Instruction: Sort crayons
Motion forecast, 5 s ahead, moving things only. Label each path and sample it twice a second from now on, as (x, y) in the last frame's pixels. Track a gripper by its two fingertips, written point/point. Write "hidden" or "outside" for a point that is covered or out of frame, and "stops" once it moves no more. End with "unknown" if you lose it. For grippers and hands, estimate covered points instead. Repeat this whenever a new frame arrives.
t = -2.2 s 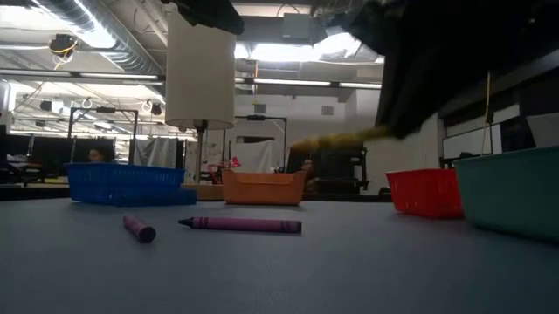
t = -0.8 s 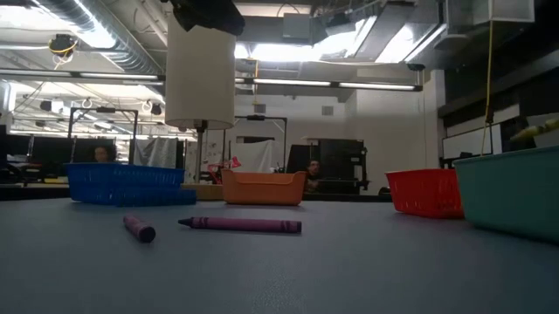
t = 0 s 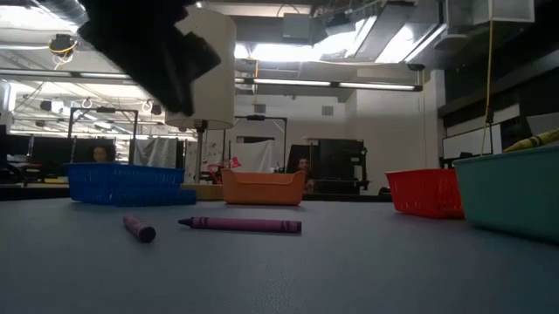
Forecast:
purple crayon: (139, 229) (139, 229) (139, 229) (139, 229) (137, 224) (138, 226) (139, 224) (297, 105) (385, 54) (422, 95) hidden
robot's left gripper: (192, 112)/(180, 106) (149, 142)/(133, 139) (150, 135)/(130, 132) (143, 154)/(119, 152) (135, 236)/(111, 240) (133, 237)/(118, 239) (133, 230)/(131, 230) (246, 139)/(245, 139) (393, 34)/(393, 34) (423, 98)/(423, 97) (427, 127)/(432, 125)
robot's right gripper: outside outside outside outside outside outside outside (515, 36)/(498, 31) (502, 81)/(494, 79) (476, 48)/(473, 52) (472, 35)/(468, 41)

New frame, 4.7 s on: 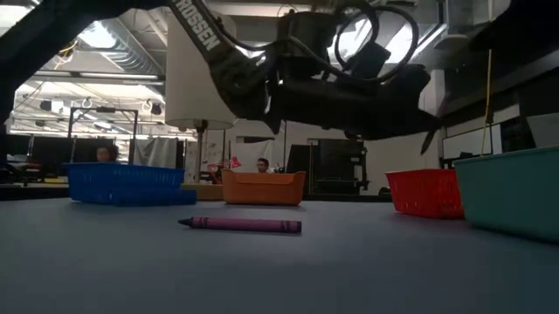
robot's left gripper: (436, 117)/(436, 116) (420, 129)/(429, 127) (425, 128)/(435, 125) (428, 61)/(438, 55) outside outside outside outside outside stops
robot's right gripper: (474, 42)/(470, 47) (470, 29)/(465, 35) (466, 8)/(460, 16) (456, 1)/(449, 10) (384, 19)/(376, 33) (302, 115)/(297, 123) (250, 171)/(248, 175) (241, 201)/(241, 200) (258, 226)/(257, 221) (264, 233)/(263, 227) (266, 233)/(265, 231)

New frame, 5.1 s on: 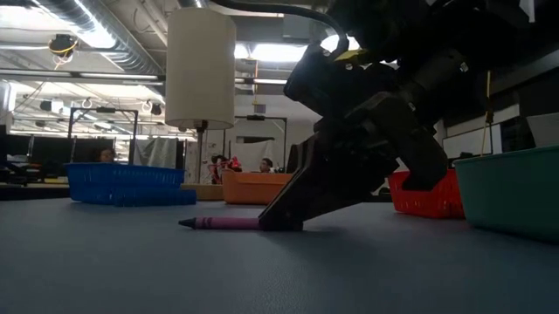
purple crayon: (242, 224) (260, 179) (350, 101) (425, 126) (437, 132) (438, 132) hidden hidden hidden hidden hidden
robot's right gripper: (266, 233)/(265, 231) (284, 184)/(283, 184) (367, 101)/(364, 102) (443, 117)/(439, 116) (455, 122)/(451, 121) (455, 123)/(451, 121) (463, 125)/(446, 119) (462, 125)/(445, 119) (471, 127)/(453, 122) stops

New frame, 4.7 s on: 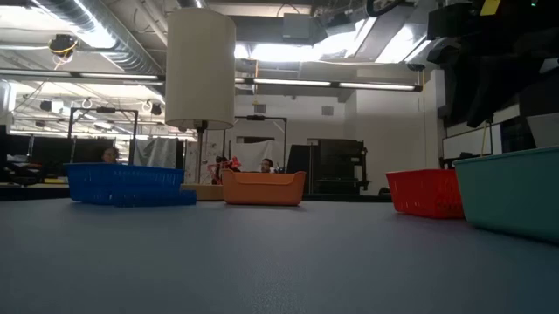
robot's left gripper: outside outside (152, 151)/(150, 150) outside (427, 49)/(428, 49) (439, 105)/(445, 103) (436, 102)/(445, 100) outside outside outside outside
robot's right gripper: (470, 126)/(452, 122) (468, 126)/(450, 122) (472, 127)/(454, 123) (469, 64)/(454, 64) (456, 8)/(446, 12) (461, 4)/(450, 9) (461, 4)/(450, 10) outside outside outside outside

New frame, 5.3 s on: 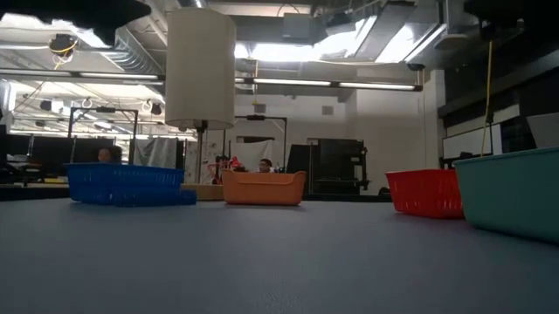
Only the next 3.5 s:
robot's left gripper: (152, 5)/(152, 5) (137, 19)/(137, 19) (148, 52)/(148, 52) (152, 81)/(152, 81) stops
robot's right gripper: (467, 4)/(466, 4) (469, 45)/(468, 45) (454, 62)/(454, 63) (436, 90)/(436, 90) (432, 98)/(432, 98) stops

